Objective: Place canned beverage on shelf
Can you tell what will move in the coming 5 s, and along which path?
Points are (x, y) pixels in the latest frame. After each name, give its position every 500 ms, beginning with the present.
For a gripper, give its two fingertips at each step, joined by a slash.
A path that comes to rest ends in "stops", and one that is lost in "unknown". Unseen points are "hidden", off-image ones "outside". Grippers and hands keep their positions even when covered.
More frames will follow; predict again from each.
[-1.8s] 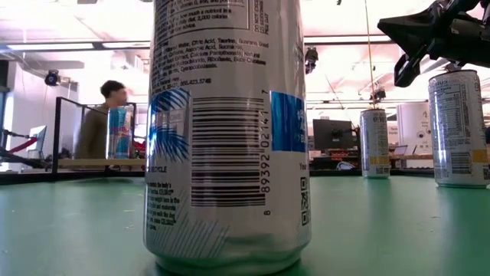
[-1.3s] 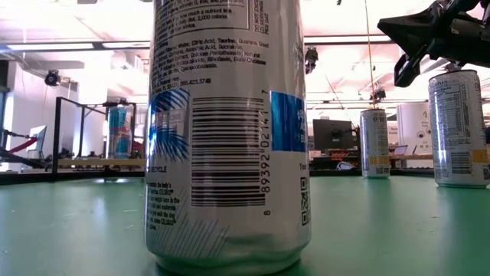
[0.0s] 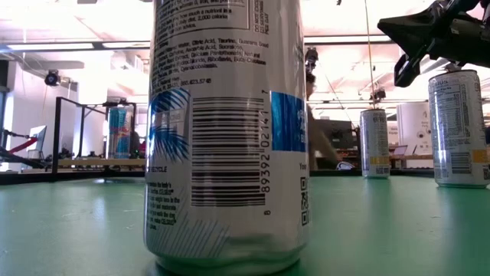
red Coca-Cola can: hidden hidden hidden hidden hidden hidden (1, 124) (6, 143) (6, 137) stops
robot's left gripper: outside outside outside outside outside outside outside/(27, 128) outside/(39, 138) outside/(29, 137) outside/(30, 133) outside/(35, 131)

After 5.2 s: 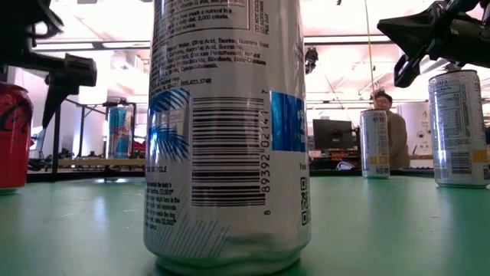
red Coca-Cola can: (4, 138) (4, 138) (4, 138) (3, 138) (1, 138) (1, 138) (11, 136) (38, 133) (107, 126) (130, 118) (140, 125)
robot's left gripper: outside/(43, 128) outside/(39, 102) outside/(29, 99) outside/(41, 100) outside/(33, 113) outside/(29, 131) outside/(24, 135) (20, 129)/(72, 130) (92, 124)/(128, 124) (124, 111)/(153, 112) (128, 125)/(154, 125)

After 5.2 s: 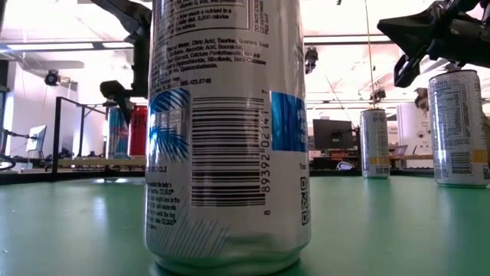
robot's left gripper: (132, 130)/(156, 130) (142, 129)/(166, 129) (135, 130)/(166, 131) (132, 125)/(166, 129) (134, 116)/(168, 122) (132, 116)/(167, 118) (131, 120)/(165, 121) (136, 125)/(169, 125) (139, 128)/(164, 129) stops

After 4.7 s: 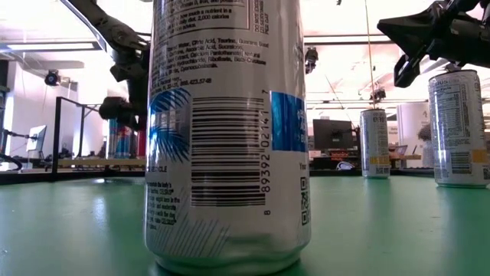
robot's left gripper: (139, 129)/(163, 129) (141, 129)/(164, 129) (140, 128)/(165, 128) (140, 128)/(169, 128) (132, 135)/(163, 130) (131, 130)/(168, 123) (150, 100)/(193, 95) (187, 85)/(231, 78) (225, 69)/(266, 58) (240, 56)/(269, 41) (258, 63)/(281, 48)

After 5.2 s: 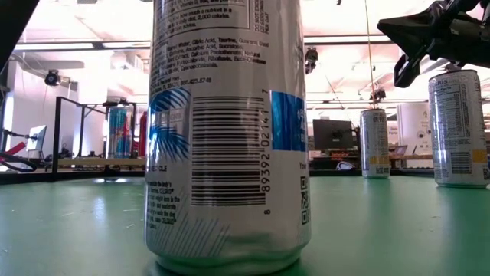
robot's left gripper: (259, 68)/(281, 54) (260, 82)/(282, 73) (260, 86)/(282, 80) (262, 79)/(286, 69) (261, 71)/(283, 64) (254, 81)/(276, 77) (251, 97)/(274, 95) (261, 96)/(277, 94) (245, 96)/(262, 95) (212, 94)/(230, 92) (183, 84)/(202, 82)

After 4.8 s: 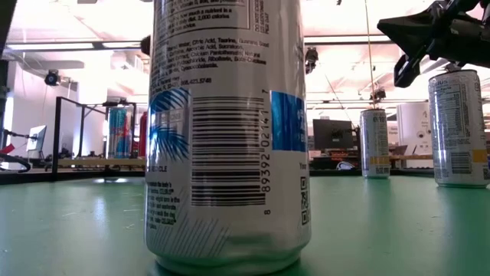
robot's left gripper: (189, 89)/(208, 87) (177, 82)/(196, 82) (175, 91)/(193, 92) (174, 103)/(191, 103) (175, 103)/(191, 104) (175, 107)/(191, 109) (176, 110)/(192, 112) (173, 110)/(195, 111) (177, 107)/(197, 110) (181, 101)/(196, 104) (186, 101)/(196, 104)

